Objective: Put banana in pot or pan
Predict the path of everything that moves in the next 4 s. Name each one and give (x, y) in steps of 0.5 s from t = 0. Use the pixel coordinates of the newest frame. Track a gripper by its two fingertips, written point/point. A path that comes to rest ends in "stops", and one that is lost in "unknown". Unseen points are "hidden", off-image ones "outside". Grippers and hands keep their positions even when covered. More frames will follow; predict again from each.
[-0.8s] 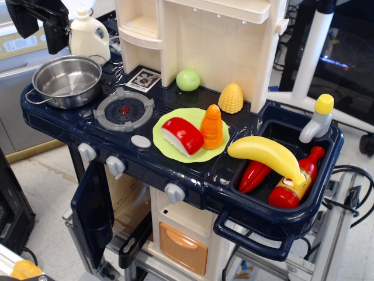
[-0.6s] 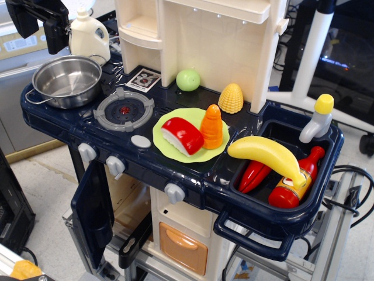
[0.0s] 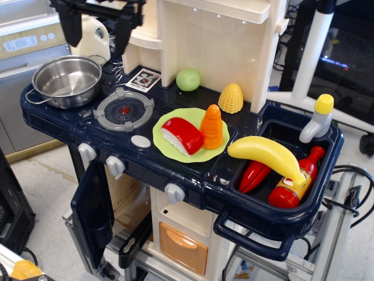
yellow toy banana: (269, 157) (269, 157) (269, 157) (269, 157) (269, 157) (256, 120) (216, 89) (134, 67) (85, 53)
black robot gripper: (74, 46)/(119, 55) (168, 67)/(212, 61) (251, 114)/(286, 102) (280, 157)/(311, 138) (261, 182)/(289, 157) (251, 140)/(271, 120) (212, 105)/(230, 91) (128, 81)/(152, 72) (78, 66)/(105, 60)

